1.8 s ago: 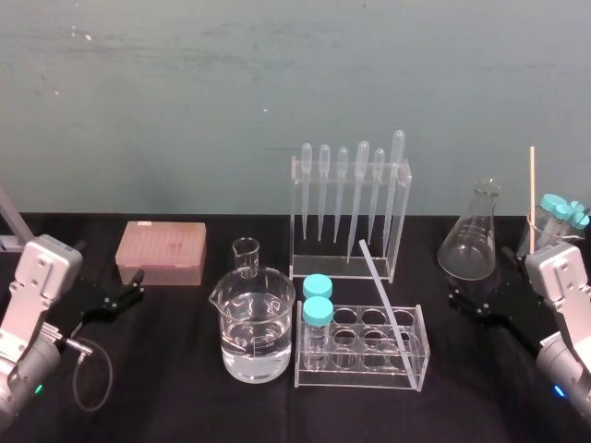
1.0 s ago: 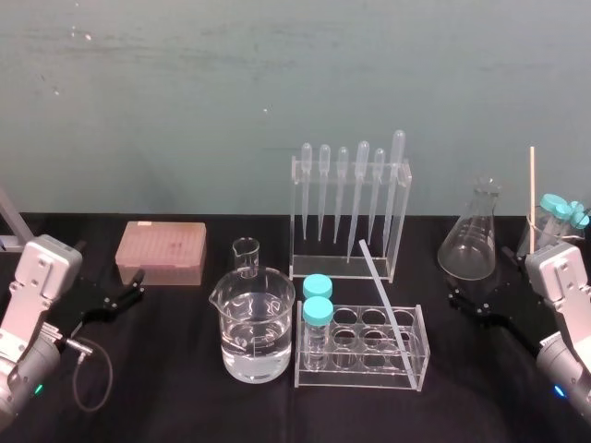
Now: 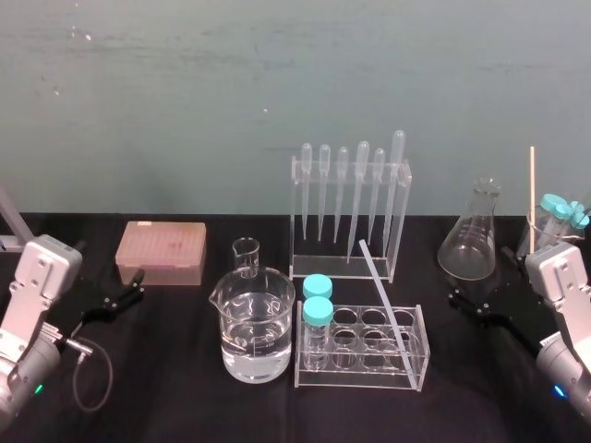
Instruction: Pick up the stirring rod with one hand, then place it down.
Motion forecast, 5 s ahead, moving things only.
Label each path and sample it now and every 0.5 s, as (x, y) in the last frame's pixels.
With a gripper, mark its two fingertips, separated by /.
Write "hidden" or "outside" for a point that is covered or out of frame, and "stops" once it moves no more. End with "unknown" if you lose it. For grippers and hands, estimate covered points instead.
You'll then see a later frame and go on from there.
translucent white stirring rod: (390, 316) (390, 316) (390, 316) (390, 316) (390, 316) (390, 316) (390, 316) (390, 316) (389, 316) (391, 300) (401, 253)
robot's right gripper: (449, 277)/(499, 251) (449, 277)/(499, 251) (459, 262)/(513, 237) (430, 228)/(487, 192) (363, 262)/(405, 230) (338, 288)/(373, 261) (338, 287)/(371, 261) (345, 280)/(363, 266) (356, 276)/(359, 273) (359, 269)/(362, 266) (373, 198)/(377, 195)

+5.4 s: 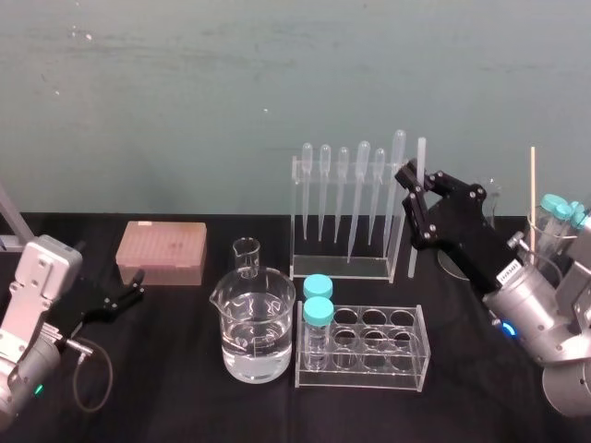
translucent white stirring rod: (417, 208) (418, 217) (419, 225) (419, 231) (419, 231) (419, 231) (419, 231) (419, 231) (419, 231) (419, 231) (413, 246)
robot's right gripper: (401, 167)/(405, 163) (406, 192)/(410, 189) (405, 190)/(409, 187) (404, 190)/(408, 187) (404, 190)/(408, 187) (404, 190)/(408, 187) (404, 190)/(408, 187) (404, 190)/(408, 187) (404, 190)/(408, 187) (404, 190)/(408, 187) (394, 202)/(398, 199)

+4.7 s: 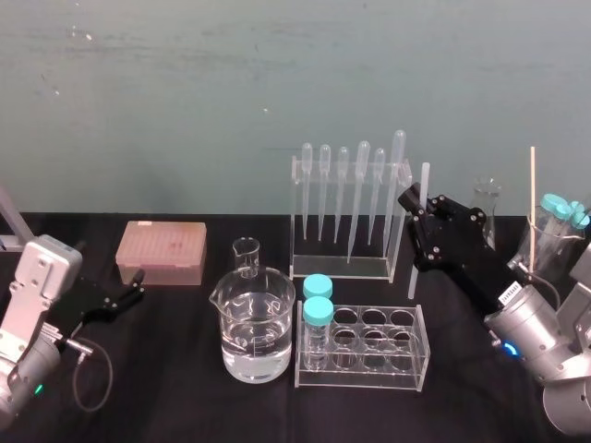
translucent white stirring rod: (419, 231) (408, 257) (419, 271) (416, 271) (409, 282) (401, 301) (399, 305) (396, 309) (390, 315) stops
robot's right gripper: (404, 190)/(408, 187) (390, 214)/(394, 211) (398, 229)/(402, 226) (401, 227)/(404, 223) (393, 236)/(396, 233) (377, 262)/(380, 259) (376, 264)/(380, 261) (372, 265)/(381, 258) (362, 270)/(387, 250) (369, 236)/(411, 202) (431, 252)/(478, 232)

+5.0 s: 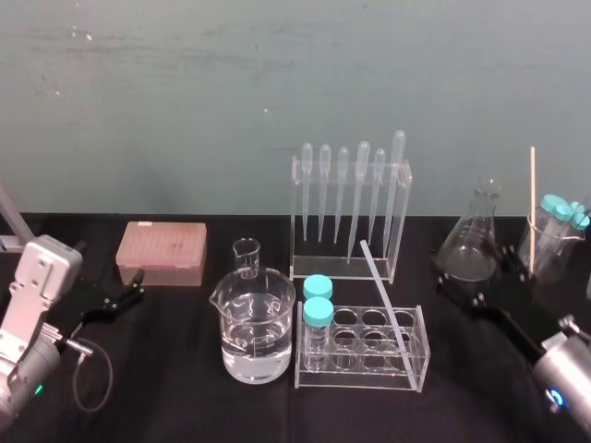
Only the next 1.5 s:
robot's right gripper: (431, 252)/(478, 232) (439, 287)/(484, 275) stops

